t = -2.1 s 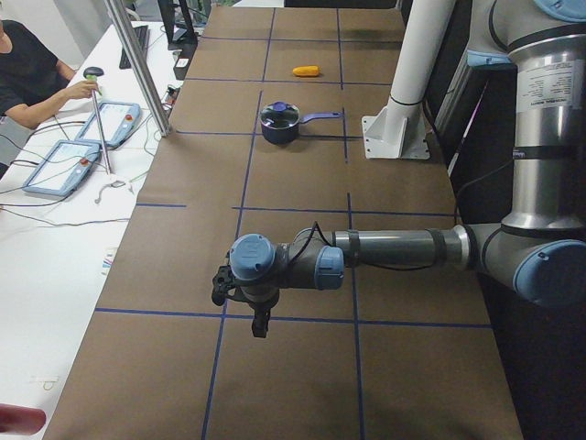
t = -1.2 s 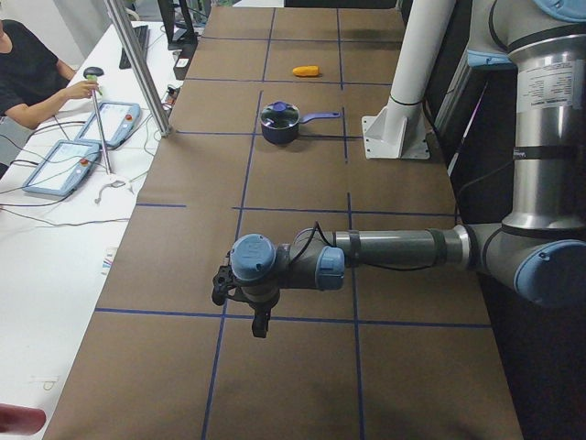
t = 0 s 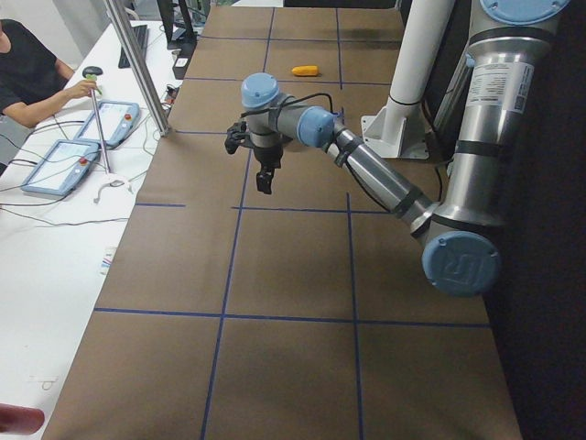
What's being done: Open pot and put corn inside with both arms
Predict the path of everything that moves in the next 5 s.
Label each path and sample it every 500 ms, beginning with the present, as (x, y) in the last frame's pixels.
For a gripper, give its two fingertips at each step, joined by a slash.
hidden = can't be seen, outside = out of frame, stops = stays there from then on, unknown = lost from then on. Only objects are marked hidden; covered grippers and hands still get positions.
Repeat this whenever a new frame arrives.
glass lid with blue knob: hidden hidden (279, 114) (279, 114) (279, 114) (279, 114) (279, 114) (280, 113) (282, 110) (284, 111) (283, 128)
robot's left gripper: (271, 184)/(280, 161) (288, 130)/(294, 111) (284, 98)/(288, 83) (281, 96)/(285, 82) (281, 104)/(284, 91) (280, 111)/(282, 97) (280, 115)/(281, 102) (280, 116)/(281, 103) (281, 109)/(282, 99) (286, 110)/(287, 100) (284, 130)/(286, 120)
robot's right gripper: (291, 6)/outside (290, 6)/(292, 1) (287, 7)/(289, 2) (286, 9)/(287, 3) (286, 11)/(286, 6) (286, 12)/(286, 6) (285, 11)/(285, 6) (285, 11)/(285, 6) (285, 11)/(285, 5) (284, 12)/(285, 7) (283, 20)/(284, 15)

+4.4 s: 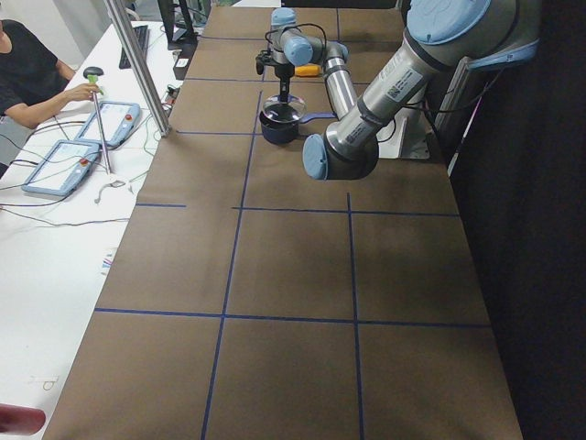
glass lid with blue knob: (284, 108) (283, 125) (283, 142) (282, 156) (281, 167) (280, 175) stops
robot's left gripper: (285, 108)/(286, 98) (284, 127)/(286, 117) (283, 146)/(287, 135) (281, 162)/(285, 151) (280, 171)/(283, 160) (280, 176)/(283, 165) (280, 176)/(284, 162) (276, 174)/(281, 158) (273, 167)/(276, 150) (271, 164)/(274, 147) (270, 158)/(272, 140)
robot's right gripper: (284, 12)/(285, 6) (283, 19)/(284, 13) (285, 31)/(287, 25) (288, 45)/(290, 39) (290, 51)/(293, 45) (291, 52)/(293, 46) (292, 54)/(294, 47) (296, 62)/(298, 54) (304, 72)/(306, 63) (311, 75)/(312, 66) (311, 74)/(311, 70)

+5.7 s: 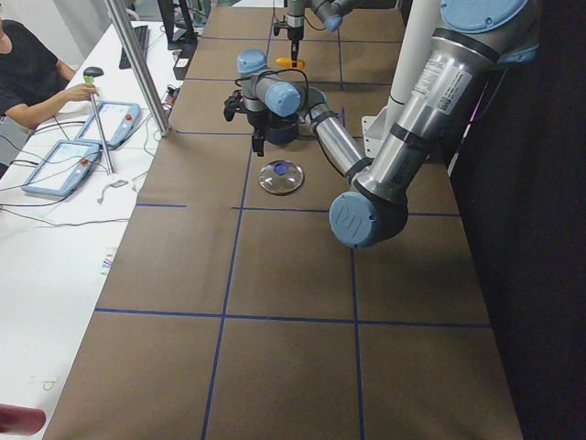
yellow corn cob: (290, 62) (282, 71) (284, 93) (286, 110) hidden hidden hidden (281, 125) stops
robot's left gripper: (260, 158)/(265, 139) (244, 182)/(255, 163) (233, 204)/(248, 184) (230, 219)/(246, 198) (229, 223)/(245, 202) (229, 227)/(245, 205) (226, 259)/(242, 234) (239, 300)/(249, 268) (265, 327)/(272, 293) stops
robot's right gripper: (295, 68)/(295, 65) (287, 76)/(288, 72) (290, 99)/(292, 95) (289, 119)/(291, 114) (288, 121)/(290, 116) (284, 118)/(290, 108) (276, 101)/(282, 92) (270, 71)/(273, 63) (267, 47)/(268, 39) (272, 29)/(271, 22) (280, 16)/(278, 10)

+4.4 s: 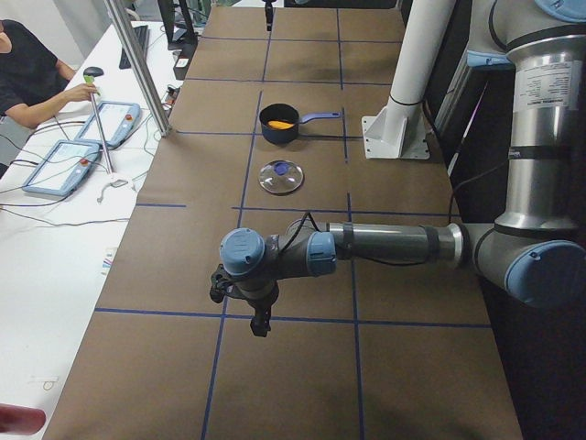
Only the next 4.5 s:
robot's right gripper: (271, 32)/(270, 25) (278, 18)/(276, 12) (284, 11)/(283, 5) (289, 12)/(288, 6) (287, 8)/(287, 2) stops

